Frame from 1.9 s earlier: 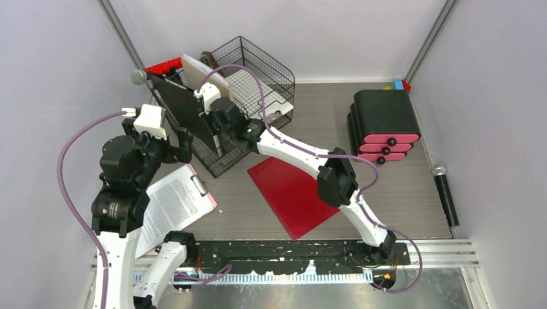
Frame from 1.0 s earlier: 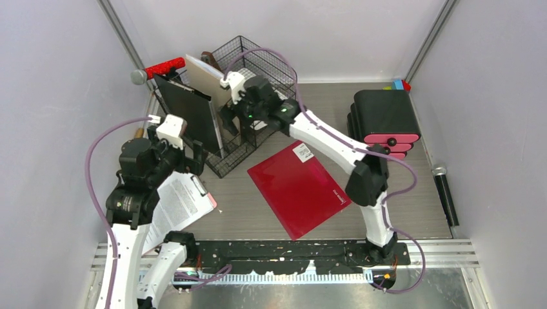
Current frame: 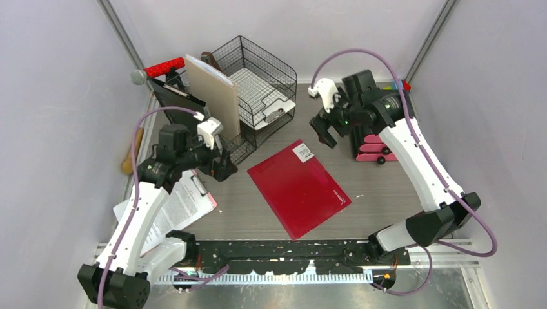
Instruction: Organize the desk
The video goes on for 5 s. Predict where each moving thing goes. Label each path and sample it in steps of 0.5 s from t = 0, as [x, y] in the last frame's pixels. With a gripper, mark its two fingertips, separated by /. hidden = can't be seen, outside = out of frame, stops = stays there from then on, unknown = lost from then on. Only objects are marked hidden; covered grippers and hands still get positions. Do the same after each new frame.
red folder: [299, 189] [300, 188] [301, 187] [303, 186] [304, 184] [304, 184] [303, 185] [305, 183] [310, 170] [309, 149] [298, 125]
robot's left gripper: [219, 155]/[237, 168] [247, 170]/[259, 191] [266, 179]/[268, 204] [276, 177]/[274, 202] [275, 174]/[274, 198] [273, 172]/[272, 196] [272, 170]/[271, 194] [270, 170]/[271, 194] [256, 164]/[261, 189] [247, 143]/[261, 168] [240, 128]/[258, 144]
robot's right gripper: [320, 140]/[335, 119] [317, 160]/[332, 147] [307, 165]/[322, 158] [304, 165]/[317, 159] [307, 161]/[316, 158] [309, 159]/[315, 156] [306, 174]/[309, 173] [309, 172]/[311, 172] [313, 160]/[315, 159] [314, 151]/[316, 149] [310, 116]/[312, 115]

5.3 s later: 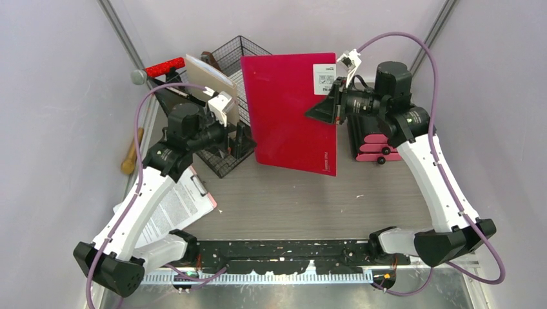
red folder: [291, 113] [297, 111] [315, 111] [314, 115] [312, 119] [308, 124] [302, 132] [301, 144] [300, 149] [297, 161] [292, 166]
robot's left gripper: [237, 128]/[256, 142] [238, 135]/[253, 156] [256, 133]/[263, 164] [283, 133]/[285, 161] [285, 126]/[287, 140] [284, 131]/[284, 131] [267, 131]/[267, 132] [254, 138]/[255, 138] [254, 149]/[254, 149] [259, 160]/[259, 160] [260, 161]/[260, 162]
robot's right gripper: [306, 113]/[307, 111] [310, 107]/[311, 108] [327, 106]/[327, 108] [328, 110]/[328, 113] [327, 114]/[327, 116] [333, 110]/[333, 120] [339, 120]/[345, 132] [348, 147]/[361, 139] [339, 166]/[347, 146] [316, 169]/[320, 147] [313, 176]/[317, 160]

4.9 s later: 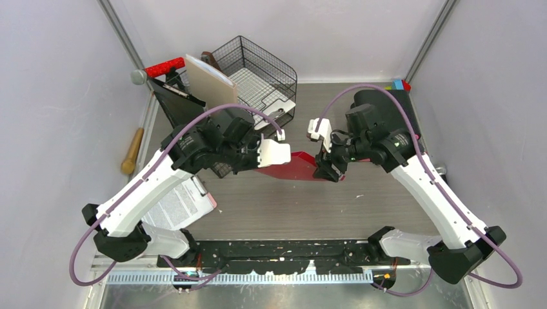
red folder: [293, 166] [288, 167] [284, 167] [284, 171] [282, 169] [269, 141] [241, 115] [220, 110] [211, 112] [203, 107] [193, 100]
robot's left gripper: [260, 161]/[260, 162] [259, 161]/[259, 162] [258, 162]/[258, 162] [259, 163]/[259, 164] [257, 156]/[258, 160] [212, 118]/[231, 145] [153, 108]/[189, 121] [137, 109]/[175, 118] [150, 113]/[186, 124] [163, 116]/[196, 131] [184, 134]/[209, 156]
robot's right gripper: [313, 176]/[317, 159] [312, 177]/[315, 163] [311, 175]/[314, 161] [309, 176]/[311, 167] [308, 175]/[309, 171] [296, 146]/[298, 143] [266, 125]/[268, 122] [237, 116]/[239, 113] [231, 119]/[233, 116] [223, 115]/[225, 112] [211, 110]/[213, 107]

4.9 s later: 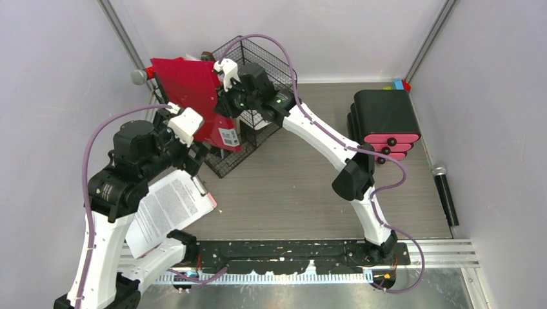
red folder: [196, 102] [185, 93] [179, 90] [178, 92] [181, 100] [178, 101] [173, 96] stops
robot's left gripper: [180, 130]/[207, 150] [186, 136]/[212, 157] [190, 138]/[216, 158] [193, 137]/[218, 158] [193, 138]/[218, 159] [193, 138]/[218, 159] [194, 137]/[219, 158] [195, 137]/[219, 158] [196, 137]/[220, 158] stops
robot's right gripper: [213, 112]/[216, 110] [200, 107]/[203, 105] [196, 105]/[199, 102] [195, 108]/[198, 106] [199, 118]/[202, 116] [194, 117]/[197, 114] [187, 113]/[190, 111] [187, 111]/[190, 109] [188, 115]/[191, 113] stops

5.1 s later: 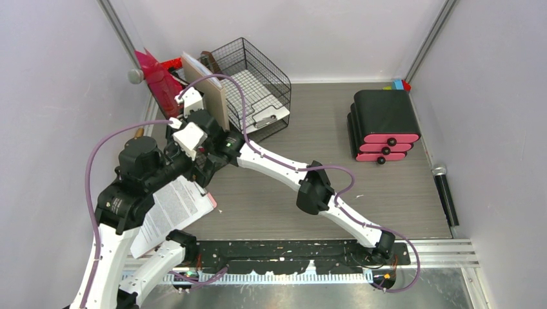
red folder: [170, 98] [170, 98] [168, 105] [168, 107] [169, 108] [171, 109] [173, 112] [175, 110] [179, 108] stops
robot's left gripper: [198, 140]/[222, 161] [199, 141]/[223, 161] [200, 141]/[223, 161] [202, 141]/[224, 161] [203, 140]/[225, 161] [203, 140]/[226, 161] [200, 138]/[224, 158] [189, 128]/[217, 146] [186, 125]/[215, 142] [188, 130]/[216, 146] [189, 158]/[211, 178]
robot's right gripper: [185, 117]/[188, 115] [186, 117]/[189, 115] [178, 120]/[181, 118] [178, 120]/[181, 118] [178, 121]/[181, 118] [185, 130]/[192, 125] [183, 140]/[198, 129] [187, 124]/[204, 110] [198, 99]/[218, 82] [233, 98]/[250, 82] [281, 89]/[298, 71]

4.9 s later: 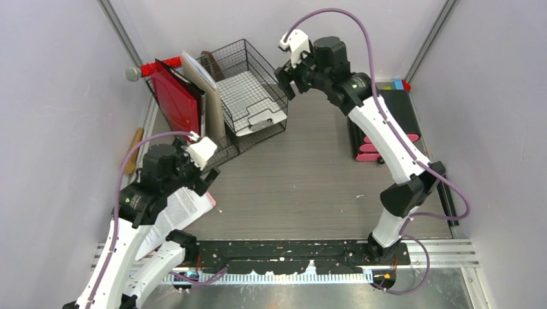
robot's left gripper: [190, 155]/[212, 174] [175, 171]/[198, 189] [160, 185]/[186, 198] [143, 195]/[170, 199] [141, 195]/[166, 197] [140, 180]/[162, 182] [152, 175]/[171, 182] [160, 176]/[174, 188] [170, 185]/[180, 199] [183, 185]/[191, 201] [188, 162]/[201, 176]
robot's right gripper: [277, 86]/[295, 68] [289, 124]/[304, 106] [275, 174]/[284, 154] [264, 189]/[271, 167] [255, 203]/[260, 181] [242, 206]/[248, 185] [243, 206]/[249, 185] [246, 205]/[252, 184] [249, 201]/[254, 179] [254, 191]/[261, 171] [255, 189]/[263, 169]

